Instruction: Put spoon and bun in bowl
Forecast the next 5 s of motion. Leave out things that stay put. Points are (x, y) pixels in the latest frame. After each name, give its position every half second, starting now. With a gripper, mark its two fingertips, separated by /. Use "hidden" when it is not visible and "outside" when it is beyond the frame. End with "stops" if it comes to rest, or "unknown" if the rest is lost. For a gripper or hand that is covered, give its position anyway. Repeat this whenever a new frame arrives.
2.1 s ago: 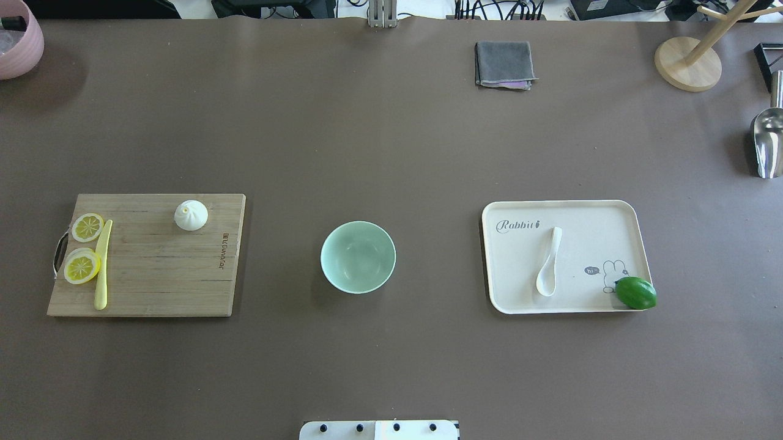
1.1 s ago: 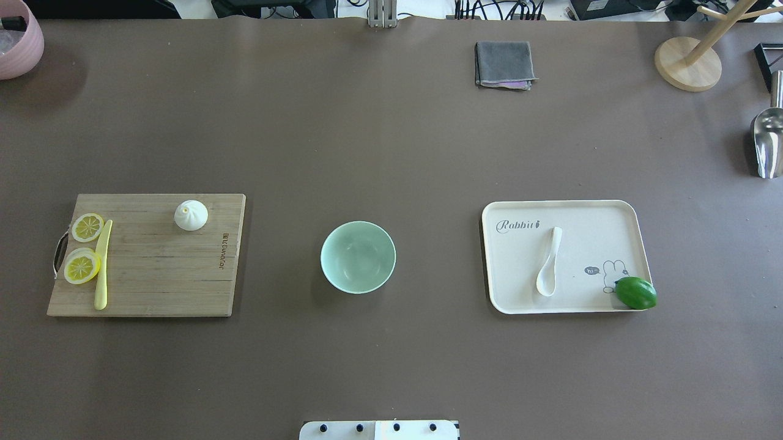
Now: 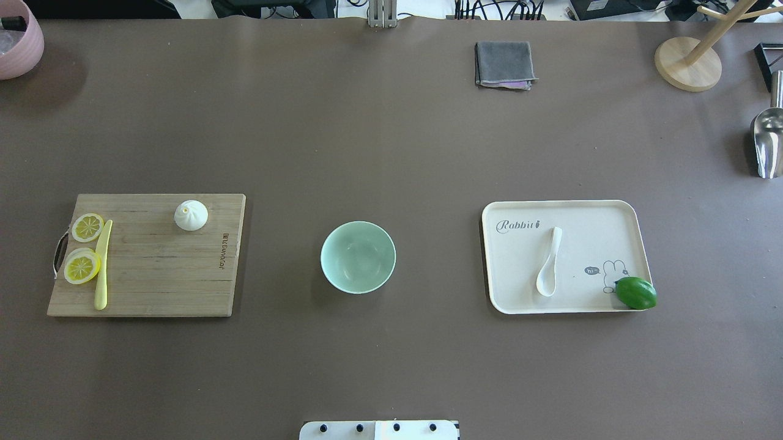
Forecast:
white ceramic spoon: (549, 263) (549, 263) (549, 263) (549, 263) (549, 263) (549, 263) (549, 263) (550, 263) (549, 266) (521, 258) (474, 255)
robot's left gripper: outside outside outside outside outside outside outside outside outside outside outside/(50, 209)
robot's right gripper: outside outside outside (682, 206)/(730, 215) (579, 223)/(628, 235) (545, 240)/(592, 250) (539, 241)/(581, 252) (546, 249)/(567, 254) (548, 250)/(555, 252) (522, 240)/(529, 243) (477, 236)/(484, 240)

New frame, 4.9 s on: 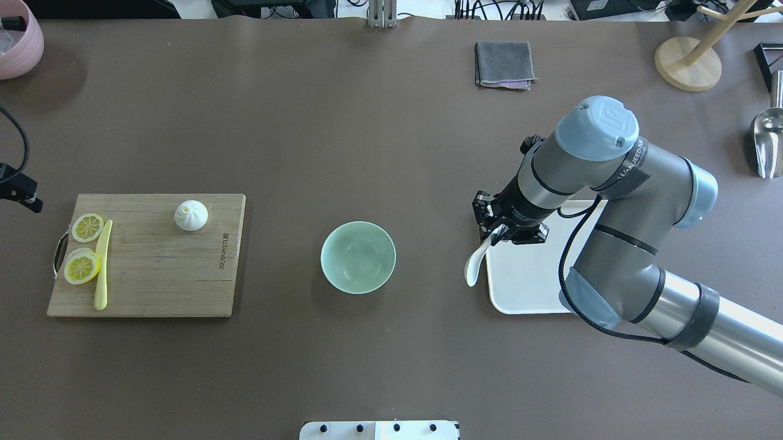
white ceramic spoon: (482, 255) (420, 253) (385, 242) (376, 242) (367, 251) stops
white steamed bun: (191, 215) (191, 215) (191, 215) (191, 215) (191, 215) (191, 215) (192, 214) (221, 210) (275, 227) (345, 259) (354, 274)
robot's left gripper: outside/(37, 209) (66, 216)/(116, 210) (92, 224)/(142, 216) (122, 240)/(171, 232) (159, 234)/(206, 228) (162, 228)/(207, 225) (181, 226)/(198, 225) (207, 216)/(213, 215) (281, 241)/(287, 239) (345, 270)/(350, 268) (329, 272)/(358, 260)
robot's right gripper: (484, 237)/(491, 241) (429, 233)/(436, 239) (403, 221)/(408, 227) (396, 218)/(402, 226) (395, 208)/(415, 234) (416, 196)/(447, 234) (435, 189)/(469, 226) (465, 190)/(501, 227) (498, 184)/(537, 218) (520, 180)/(561, 212) (532, 176)/(574, 207)

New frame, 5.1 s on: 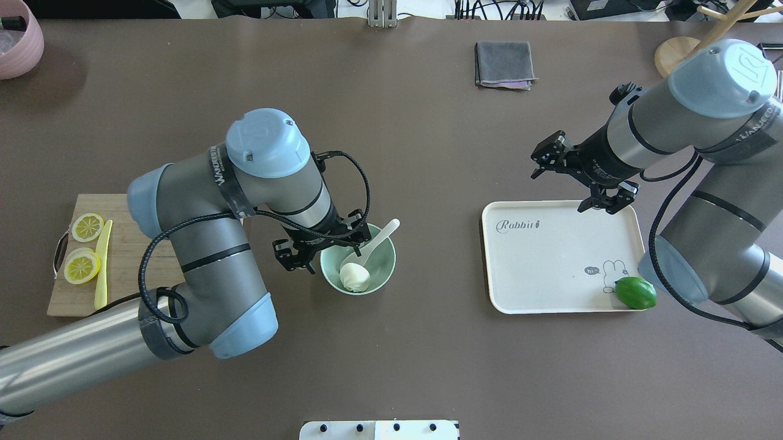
robot's left gripper: (316, 268)/(352, 255) (212, 208)/(264, 203) (70, 149)/(121, 162) outside outside outside outside outside outside outside outside
robot's right gripper: (536, 176)/(578, 206) (580, 167)/(625, 191) (653, 164)/(700, 183) (734, 180)/(782, 192) outside outside outside outside outside outside outside

